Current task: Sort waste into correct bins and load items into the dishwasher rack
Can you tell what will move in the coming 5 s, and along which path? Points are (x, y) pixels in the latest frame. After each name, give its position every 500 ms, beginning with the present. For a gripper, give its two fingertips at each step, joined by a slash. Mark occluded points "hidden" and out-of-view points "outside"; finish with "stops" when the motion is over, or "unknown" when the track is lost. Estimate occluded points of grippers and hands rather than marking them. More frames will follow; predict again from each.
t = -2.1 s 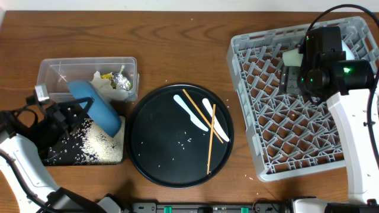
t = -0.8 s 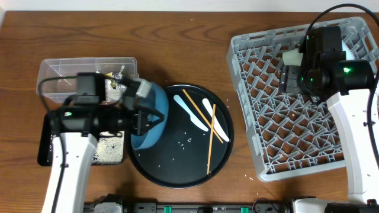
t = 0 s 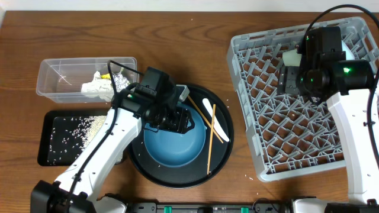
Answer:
blue bowl: (175, 136) (178, 137) (178, 137) (175, 139) (179, 131) (187, 115) (223, 79) (276, 45) (303, 45) (308, 50) (303, 49)
robot's left gripper: (180, 124)/(193, 126) (131, 125)/(150, 123) (95, 131)/(114, 121) stops
robot's right gripper: (280, 83)/(308, 86) (260, 82)/(288, 81) (213, 106)/(235, 98) (195, 130)/(209, 124) (199, 128)/(199, 128) (210, 105)/(210, 105) (260, 63)/(260, 63) (325, 47)/(325, 47) (326, 48)/(326, 48) (325, 48)/(325, 48) (312, 49)/(312, 49)

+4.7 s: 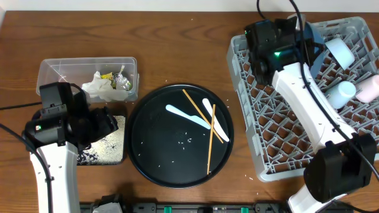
blue bowl: (307, 50) (301, 49) (297, 49) (292, 48) (290, 46) (289, 45) (287, 44) (282, 43) (278, 44) (274, 47) (264, 58)
robot's right gripper: (320, 48)/(320, 48) (313, 45)/(313, 45) (307, 37)/(307, 37) (302, 37)/(302, 37) (298, 17)/(298, 17) (297, 23)/(297, 23) (291, 30)/(294, 27) (276, 35)/(281, 31) (276, 49)/(281, 46) (277, 58)/(282, 54) (272, 69)/(282, 66)

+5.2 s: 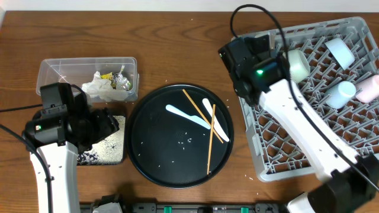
light blue plastic knife: (188, 117) (188, 117) (188, 117) (188, 117) (188, 117) (188, 117) (183, 120) (181, 122) stops
wooden chopstick: (211, 139) (211, 139) (211, 139) (211, 139) (211, 139) (211, 139) (212, 138) (211, 126) (237, 113) (271, 107) (262, 116)
wooden chopstick: (203, 116) (203, 116) (203, 116) (203, 116) (203, 116) (203, 116) (198, 117) stops
round black tray: (180, 135) (180, 135) (180, 135) (180, 135) (180, 135) (180, 135) (177, 139) (175, 142) stops
robot's right gripper: (274, 68)/(287, 65) (275, 67)/(299, 65) (226, 92)/(246, 86) (201, 122)/(217, 119) (203, 134)/(219, 133) (205, 141)/(218, 142) (213, 142)/(213, 142) (212, 139)/(212, 139) (247, 104)/(247, 104) (271, 114)/(271, 114) (262, 120)/(263, 120)

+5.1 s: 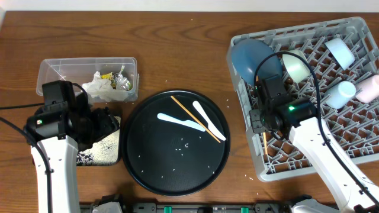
white plastic knife: (209, 121) (209, 121) (209, 121) (209, 121) (209, 121) hidden hidden hidden hidden (212, 134) (214, 144)
wooden chopstick: (261, 118) (259, 123) (255, 121) (250, 119) (247, 117) stops
wooden chopstick: (195, 119) (195, 119) (195, 119) (195, 119) (195, 119) (195, 119) (195, 119) (195, 119) (195, 120) (199, 129) (201, 138)
light blue tumbler: (340, 95) (340, 95) (337, 97) (334, 99) stops
pink tumbler: (370, 89) (370, 89) (367, 93) (365, 96) stops
robot's right gripper: (260, 120)/(263, 119) (255, 120)/(265, 119) (260, 136)/(260, 136) (241, 127)/(241, 127) (240, 112)/(245, 111) (210, 113)/(220, 108) (178, 131)/(191, 116) (171, 129)/(183, 112) (180, 125)/(180, 124) (185, 129)/(185, 129) (184, 127)/(184, 127)

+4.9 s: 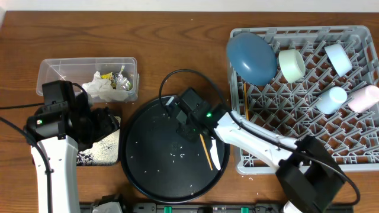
light blue plastic knife: hidden (194, 102) (194, 102) (194, 102) (194, 102) hidden hidden (253, 99) (249, 122) (247, 135) (248, 137)
robot's right gripper: (183, 127)/(183, 127) (184, 127)/(184, 127) (186, 110)/(193, 106) (188, 107)/(197, 105) (192, 110)/(196, 109) (194, 109)/(194, 109) (213, 103)/(213, 103) (251, 107)/(251, 107) (246, 118)/(252, 118) (233, 109)/(244, 108) (206, 119)/(217, 116)

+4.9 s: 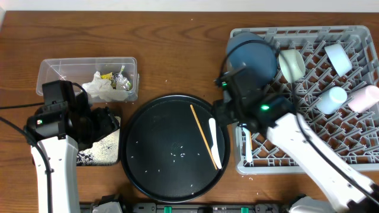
wooden chopstick: (204, 137) (204, 137) (204, 137) (213, 124) (229, 117) (251, 119) (248, 118) stops
robot's right gripper: (211, 113)/(222, 110) (198, 135)/(207, 132) (201, 133)/(201, 133) (199, 127)/(199, 127) (239, 110)/(239, 110) (251, 112)/(251, 112) (244, 109)/(252, 110) (210, 115)/(217, 113) (211, 132)/(218, 130) (214, 141)/(221, 139) (207, 147)/(216, 145)

